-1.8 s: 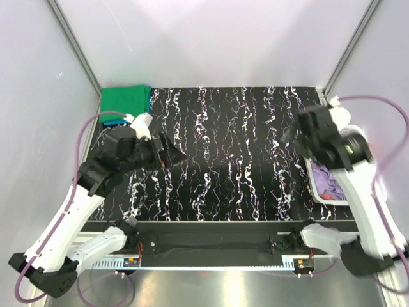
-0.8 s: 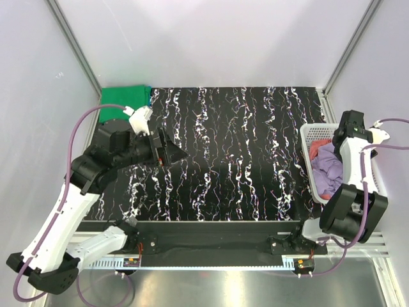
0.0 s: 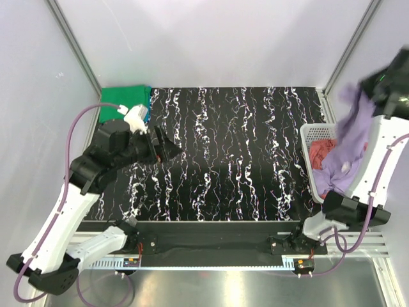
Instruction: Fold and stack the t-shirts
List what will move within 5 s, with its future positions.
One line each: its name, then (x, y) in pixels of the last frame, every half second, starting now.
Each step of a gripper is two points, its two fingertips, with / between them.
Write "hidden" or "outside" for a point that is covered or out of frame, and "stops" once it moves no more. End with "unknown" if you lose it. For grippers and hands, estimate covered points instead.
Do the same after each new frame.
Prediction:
purple t-shirt: (346, 151) (284, 137) (238, 155) (229, 159) (226, 160) (226, 160) (226, 160) (229, 162) (224, 161) (219, 159) (215, 157)
robot's left gripper: (163, 151)/(182, 149) (162, 143)/(179, 138) (169, 154)/(184, 148) (182, 171)/(195, 164) (219, 178)/(226, 173) (220, 181)/(231, 174) (223, 177)/(228, 174) (215, 158)/(215, 158) (189, 151)/(189, 151) (173, 146)/(173, 146) (150, 138)/(150, 138)
robot's right gripper: (363, 81)/(363, 81) (268, 48)/(268, 48) (212, 102)/(212, 102) (218, 116)/(229, 123) (261, 153)/(271, 160) (267, 170)/(277, 176) (270, 171)/(279, 176) (268, 172)/(276, 178) (262, 173)/(271, 180) (267, 179)/(267, 179) (288, 150)/(288, 150)

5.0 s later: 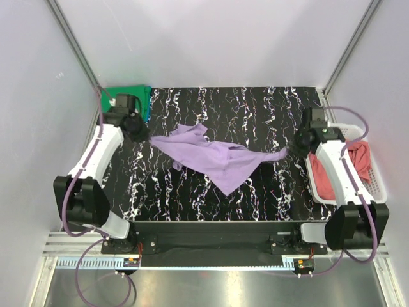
purple t-shirt: (215, 157) (208, 133) (215, 146) (211, 152) (218, 174) (220, 177) (220, 176) (220, 176) (220, 176) (222, 173) (221, 172)
robot's left gripper: (150, 138)/(150, 138) (135, 124)/(135, 124) (130, 128)/(130, 128) (112, 131)/(112, 131) (137, 145)/(137, 145) (143, 144)/(157, 135) (160, 199)/(168, 194) (165, 215)/(172, 210) (167, 214)/(171, 211) (164, 193)/(164, 193) (128, 146)/(128, 146)
robot's right gripper: (288, 150)/(288, 150) (300, 104)/(300, 104) (308, 108)/(308, 108) (320, 122)/(320, 122) (289, 116)/(289, 116) (272, 123)/(280, 126) (274, 123)/(283, 126) (275, 123)/(283, 127) (275, 124)/(283, 128) (273, 124)/(283, 128) (267, 123)/(277, 128)

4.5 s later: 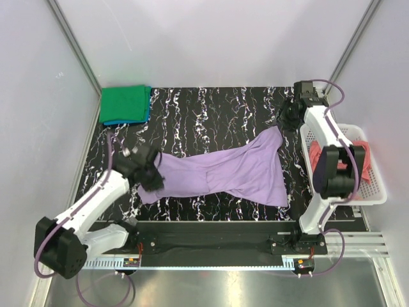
purple t-shirt: (222, 173) (220, 172) (219, 171) (219, 171) (219, 171) (217, 164) (205, 123) (225, 124) (230, 145) (220, 175) (212, 158)
robot's left gripper: (163, 187)/(163, 187) (127, 146)/(127, 146) (132, 148)/(132, 148) (135, 151)/(135, 151) (136, 152)/(136, 152) (137, 150)/(137, 150) (116, 93)/(116, 93) (99, 81)/(99, 81) (65, 104)/(65, 104) (43, 112)/(43, 112) (100, 15)/(100, 15)
robot's right gripper: (273, 124)/(282, 128) (267, 124)/(277, 128) (257, 123)/(265, 127) (251, 121)/(259, 123) (250, 124)/(255, 124) (254, 124)/(254, 124) (292, 60)/(292, 60) (347, 50)/(347, 50) (380, 87)/(380, 87) outside (328, 33)/(328, 33)

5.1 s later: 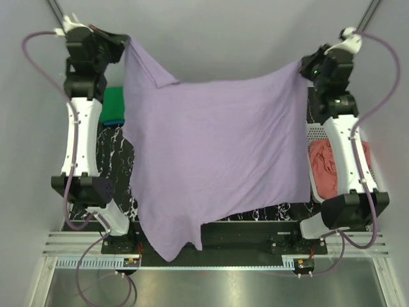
purple t-shirt: (211, 145) (210, 131) (211, 129) (210, 138) (211, 142) stops
robot's left gripper: (125, 35)/(125, 35) (156, 61)/(156, 61) (154, 63)/(154, 63) (155, 94)/(155, 94) (148, 101)/(148, 101) (150, 123)/(150, 123) (149, 128)/(149, 128) (150, 139)/(150, 139) (144, 139)/(153, 132) (160, 156)/(169, 150) (149, 172)/(157, 166)
robot's right gripper: (306, 56)/(306, 56) (275, 81)/(275, 81) (286, 71)/(286, 71) (284, 91)/(284, 91) (287, 104)/(287, 104) (287, 107)/(287, 107) (286, 115)/(286, 115) (287, 118)/(287, 118) (285, 106)/(288, 107) (280, 128)/(283, 129) (284, 133)/(287, 134)

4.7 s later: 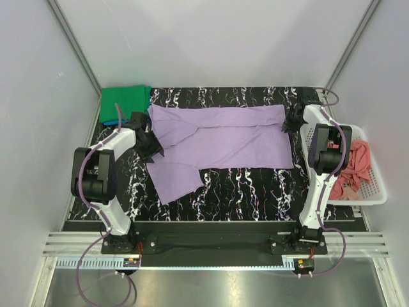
robot's left gripper: (155, 162)/(164, 156) (142, 174)/(150, 168) (149, 155)/(157, 149) (146, 164)/(154, 159) (144, 165)/(150, 161) (143, 142)/(151, 136) (149, 146)/(157, 140) (157, 140)/(158, 140) (163, 121)/(163, 121) (164, 108)/(164, 108) (160, 99)/(160, 99)
robot's right gripper: (282, 130)/(285, 131) (283, 133)/(286, 134) (282, 118)/(286, 119) (281, 114)/(282, 114) (284, 111)/(286, 112) (277, 105)/(281, 107) (212, 115)/(219, 117) (200, 121)/(207, 123) (188, 125)/(196, 126) (185, 135)/(189, 134) (176, 131)/(184, 127)

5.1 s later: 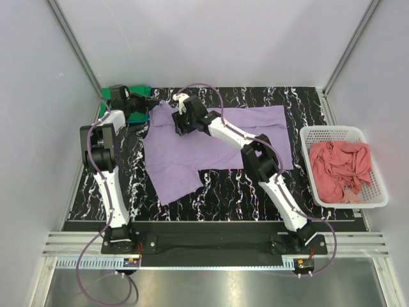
robot's left gripper: (160, 100)/(160, 100) (160, 103)/(160, 103) (161, 106)/(161, 106) (163, 107)/(163, 107) (163, 109)/(163, 109) (156, 123)/(156, 123) (151, 141)/(151, 141) (146, 150)/(152, 143) (142, 149)/(147, 145) (141, 152)/(144, 149) (140, 146)/(144, 142)
robot's right gripper: (176, 132)/(184, 127) (181, 129)/(189, 124) (181, 128)/(187, 124) (181, 128)/(187, 124) (185, 127)/(185, 127) (185, 125)/(185, 125) (187, 140)/(187, 140) (191, 135)/(195, 133) (251, 118)/(251, 118) (272, 124)/(272, 124) (277, 120)/(277, 120)

